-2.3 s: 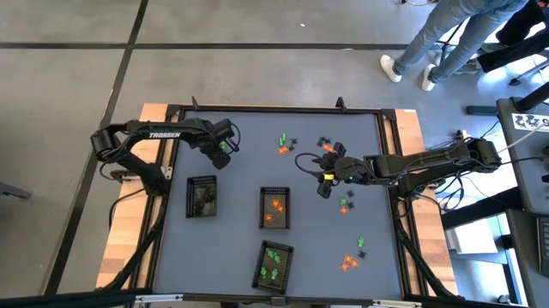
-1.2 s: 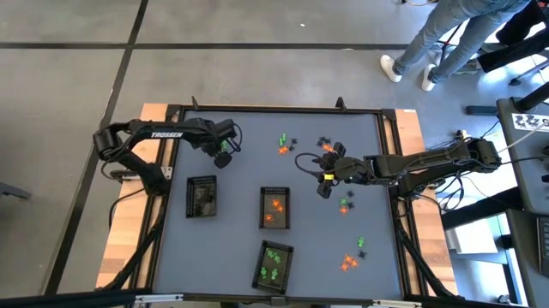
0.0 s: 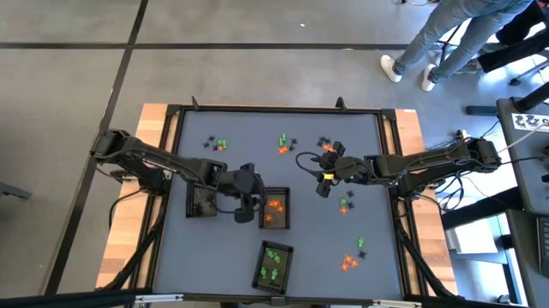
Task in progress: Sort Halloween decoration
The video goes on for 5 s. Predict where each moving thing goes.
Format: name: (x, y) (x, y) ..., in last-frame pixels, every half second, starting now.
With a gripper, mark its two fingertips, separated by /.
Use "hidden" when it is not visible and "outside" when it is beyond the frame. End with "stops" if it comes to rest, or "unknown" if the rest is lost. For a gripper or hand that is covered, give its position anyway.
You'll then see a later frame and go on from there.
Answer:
black toy spider: (206, 145) hidden hidden hidden hidden hidden hidden (204, 192) stops
robot's left gripper: (265, 193)/(264, 201) (225, 141)/(228, 148) (202, 138)/(207, 142) (205, 145)/(210, 150) (206, 146)/(207, 146) (210, 163)/(210, 163) (202, 191)/(203, 194) (209, 164)/(212, 170) (221, 142)/(224, 146) (224, 138)/(228, 142) (226, 141)/(228, 144)

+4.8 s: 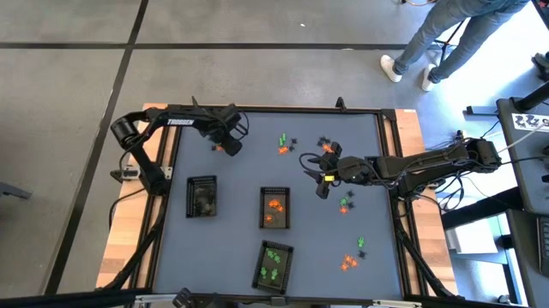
robot's left gripper: (223, 141)/(228, 145) (236, 139)/(236, 139) (253, 134)/(253, 134) (243, 141)/(246, 144) (244, 145)/(248, 149) (246, 144)/(247, 145) (254, 145)/(254, 145) (258, 151)/(258, 151) (259, 148)/(259, 148) (243, 152)/(243, 152) (242, 155)/(242, 155)
robot's right gripper: (304, 171)/(308, 161) (304, 171)/(308, 161) (302, 171)/(306, 161) (301, 173)/(305, 163) (300, 173)/(304, 163) (300, 174)/(304, 164) (300, 173)/(304, 163) (291, 162)/(295, 154) (274, 158)/(277, 149) (272, 160)/(275, 151) (272, 156)/(273, 154)

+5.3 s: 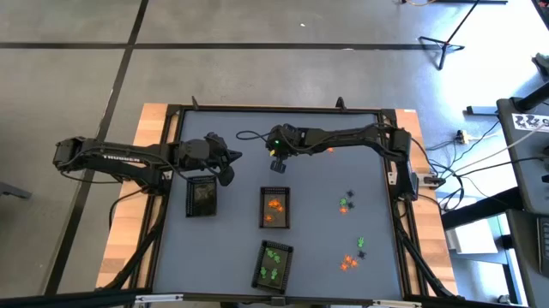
green toy skeleton: hidden (272, 226) (274, 246) (277, 255) stops
robot's left gripper: (242, 155)/(242, 155) (242, 155)/(242, 155) (242, 155)/(242, 155) (242, 154)/(242, 154) (243, 154)/(243, 154) (230, 134)/(230, 134) (219, 139)/(219, 139) (216, 144)/(216, 144) (221, 134)/(221, 134) (216, 141)/(216, 141) (217, 141)/(217, 141)
robot's right gripper: (273, 152)/(273, 151) (275, 188)/(275, 188) (279, 259)/(278, 258) (280, 243)/(277, 231) (278, 209)/(277, 199) (286, 187)/(286, 178) (284, 179)/(284, 170) stops

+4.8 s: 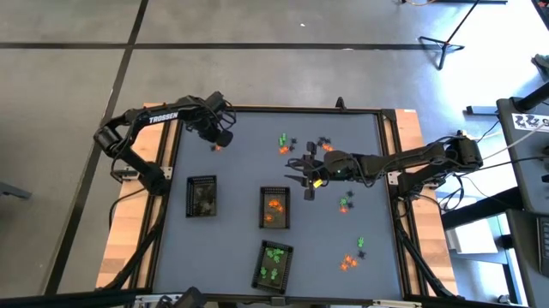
robot's left gripper: (216, 142)/(216, 142) (218, 140)/(218, 140) (211, 144)/(211, 144) (209, 140)/(209, 140) (204, 138)/(214, 135) (205, 139)/(216, 135) (208, 143)/(216, 141) (212, 141)/(215, 140) (215, 143)/(215, 143) (221, 127)/(222, 126) (219, 126)/(222, 124)

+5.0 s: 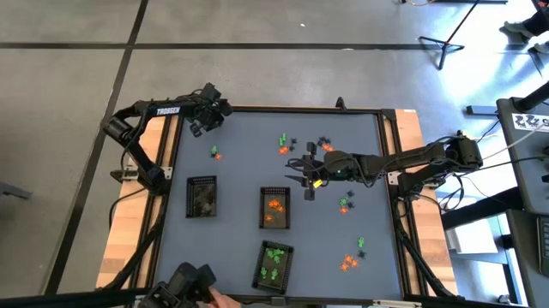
robot's left gripper: (219, 126)/(222, 124) (217, 127)/(222, 124) (219, 128)/(221, 127) (222, 133)/(222, 133) (216, 150)/(216, 150) (202, 183)/(202, 183) (203, 182)/(209, 179) (207, 159)/(217, 157) (214, 154)/(218, 153) (212, 150)/(216, 149) (211, 153)/(221, 151)

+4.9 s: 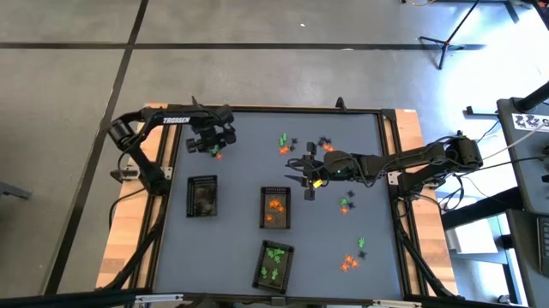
green toy skeleton: (214, 151) (216, 151) hidden hidden hidden hidden hidden hidden hidden (269, 263) (269, 263)
robot's left gripper: (210, 153)/(220, 150) (216, 152)/(218, 152) (222, 154)/(222, 154) (237, 177)/(237, 177) (249, 194)/(249, 194) (268, 221)/(268, 221) (273, 255)/(274, 255) (273, 260)/(276, 262) (263, 248)/(269, 253) (229, 185)/(235, 186) (215, 161)/(221, 161)

